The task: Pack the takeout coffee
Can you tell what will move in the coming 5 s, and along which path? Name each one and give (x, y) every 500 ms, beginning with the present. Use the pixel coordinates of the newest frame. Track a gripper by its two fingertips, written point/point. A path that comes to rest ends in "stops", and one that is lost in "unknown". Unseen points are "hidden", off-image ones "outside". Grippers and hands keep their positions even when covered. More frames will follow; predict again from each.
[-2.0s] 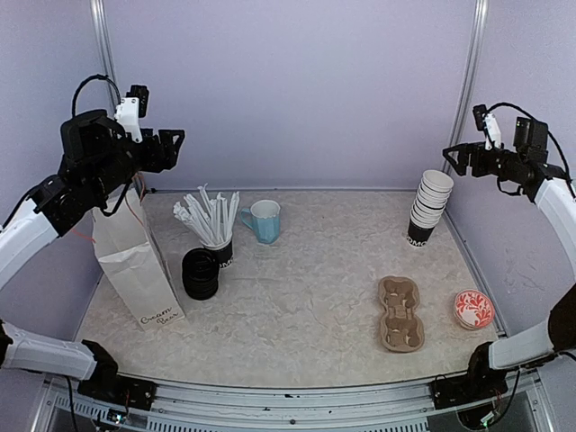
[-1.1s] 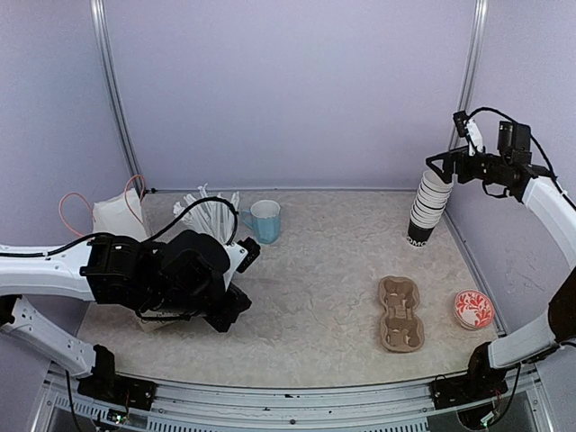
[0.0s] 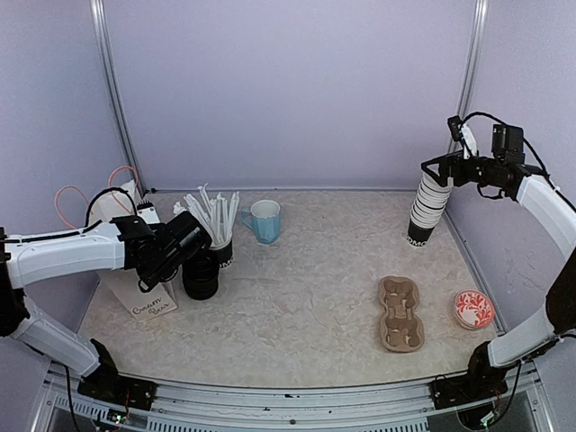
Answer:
black paper cup: (434, 191) (434, 191) (434, 191) (434, 191) (434, 191) (434, 191) (434, 191) (436, 186) (445, 164) (409, 156) (357, 234)
robot's left gripper: (153, 247)/(154, 247) (162, 225)/(168, 223) (160, 149)/(193, 140) (252, 148)/(297, 158) (282, 173)/(327, 185) (282, 188)/(326, 199) (282, 189)/(325, 200) (281, 190)/(323, 200) (274, 186)/(315, 194) (267, 178)/(309, 184) (237, 151)/(278, 148)
robot's right gripper: (422, 166)/(443, 159) (422, 167)/(442, 160) (422, 162)/(442, 154) (428, 167)/(440, 160) (428, 183)/(435, 178) (429, 183)/(434, 180) (428, 183)/(430, 182) (429, 183)/(429, 182) (441, 157)/(441, 157) (423, 143)/(423, 142) (349, 265)/(349, 265)

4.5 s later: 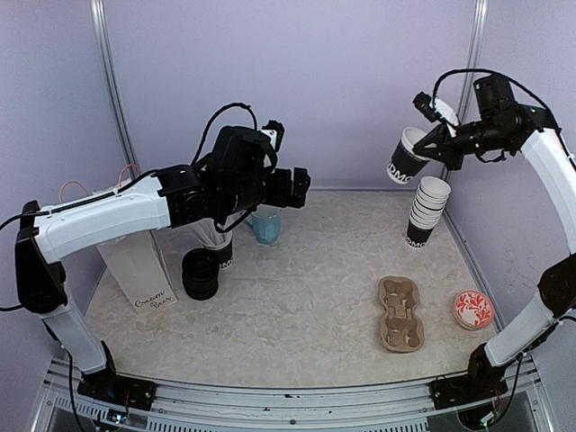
black paper cup: (409, 156) (353, 240) (321, 289) (318, 294) stops
robot's left gripper: (266, 176)/(308, 181) (234, 149)/(275, 146) (228, 172)/(260, 174) (219, 221)/(241, 226) (218, 249)/(237, 254) (214, 268)/(231, 274) (213, 269)/(227, 274) (214, 269)/(223, 272) (213, 271)/(216, 272) (219, 263)/(220, 263) (208, 260)/(224, 265)
robot's right gripper: (415, 150)/(415, 150) (346, 270)/(346, 269) (323, 289)/(323, 289) (322, 300)/(322, 300) (321, 312)/(318, 299) (325, 302)/(321, 287) (325, 301)/(322, 287) (325, 301)/(322, 287) (325, 301)/(322, 287) (328, 304)/(324, 291) (329, 305)/(325, 291)

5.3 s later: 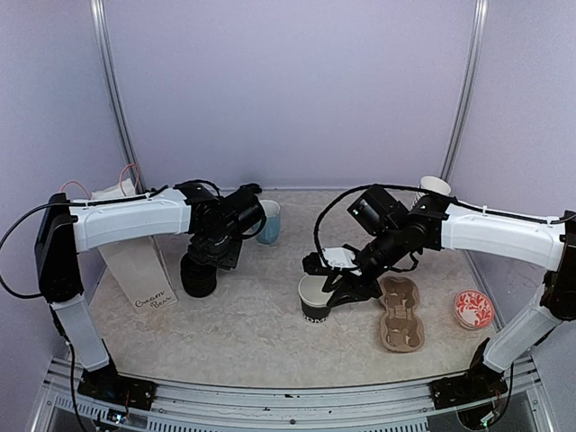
black plastic lid: (198, 266) (198, 265) (198, 263) (198, 262) (205, 258) (266, 229) (315, 166) (326, 170) (327, 170) (328, 174) (331, 185)
robot's left gripper: (210, 258)/(224, 261) (210, 264)/(219, 266) (213, 265)/(216, 266) (213, 261)/(214, 262) (217, 265)/(218, 265) (291, 227)/(292, 228) (325, 166)/(325, 166) (329, 169)/(329, 169) (331, 171)/(331, 171) (334, 175)/(334, 175) (334, 183)/(337, 184)
robot's right gripper: (329, 304)/(326, 291) (329, 303)/(326, 290) (329, 304)/(325, 291) (328, 306)/(325, 293) (329, 307)/(326, 294) (362, 223)/(360, 204) (367, 182)/(353, 176) (355, 172)/(335, 173) (341, 176)/(322, 178) (339, 173)/(323, 176) (341, 178)/(328, 180)

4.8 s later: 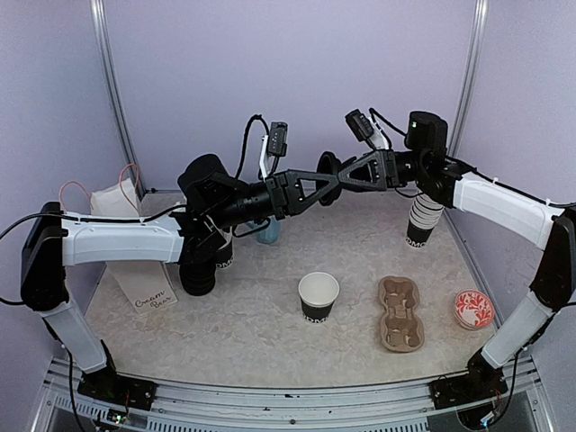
black plastic lid: (328, 178) (336, 198) (336, 229) (325, 267) (323, 275) (322, 281) (319, 284) stops
robot's left gripper: (335, 179)/(336, 180) (310, 192)/(322, 192) (268, 209)/(285, 207) (258, 204)/(276, 202) (252, 209)/(270, 206) (249, 211)/(267, 209) (246, 214)/(264, 211) (265, 236)/(282, 234) (293, 271)/(309, 269) (299, 283)/(311, 282) (300, 284)/(309, 283)
robot's right gripper: (338, 178)/(324, 181) (346, 185)/(342, 178) (338, 244)/(334, 220) (332, 277)/(326, 253) (328, 285)/(323, 263) (328, 290)/(322, 268) (324, 295)/(318, 268) (331, 268)/(330, 241) (349, 283)/(353, 271) (340, 284)/(343, 277) (335, 284)/(337, 281)

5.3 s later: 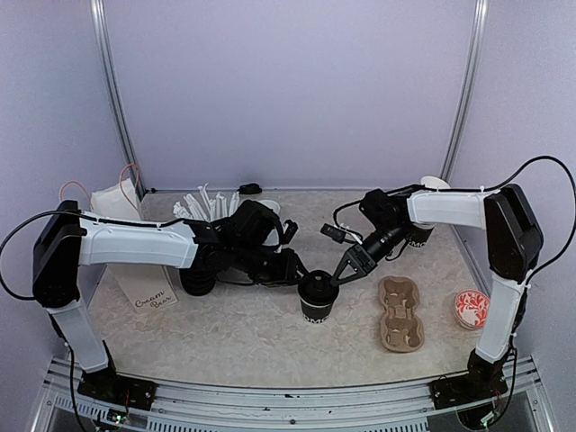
robot's left gripper: (298, 281)/(307, 280) (298, 278)/(311, 278) (297, 269)/(313, 269) (290, 287)/(299, 284) (296, 292)/(303, 290) (296, 293)/(302, 291) (294, 285)/(304, 284) (281, 216)/(318, 221) (253, 143)/(298, 150) (252, 153)/(286, 158) (237, 161)/(267, 160)
robot's right gripper: (332, 285)/(335, 283) (331, 285)/(335, 284) (336, 284)/(338, 280) (339, 279)/(342, 276) (338, 283)/(341, 281) (337, 285)/(341, 285) (340, 283)/(345, 280) (347, 232)/(354, 216) (349, 239)/(351, 212) (336, 294)/(331, 261) (327, 295)/(321, 266)

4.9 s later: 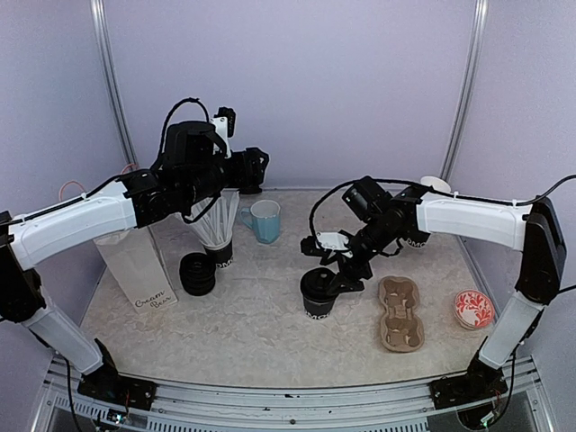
black paper cup: (320, 293) (325, 266) (331, 239) (336, 215) (335, 222) stops
black paper cup: (431, 196) (431, 196) (431, 196) (431, 196) (431, 196) (431, 196) (431, 196) (431, 196) (432, 195) (434, 187) (437, 175)
black plastic lid: (320, 283) (326, 255) (333, 227) (338, 203) (336, 212) stops
robot's left gripper: (236, 160)/(267, 158) (238, 164)/(269, 163) (236, 177)/(269, 180) (249, 194)/(282, 204) (252, 196)/(285, 206) (253, 191)/(289, 202) (263, 200)/(296, 211) stops
robot's right gripper: (327, 294)/(322, 265) (321, 294)/(317, 270) (329, 234)/(333, 215) (334, 207)/(345, 195) (331, 213)/(347, 199) (367, 179)/(381, 163) (419, 184)/(431, 175) (427, 191)/(435, 186) (426, 190)/(429, 188) (430, 180)/(430, 180) (439, 153)/(439, 153)

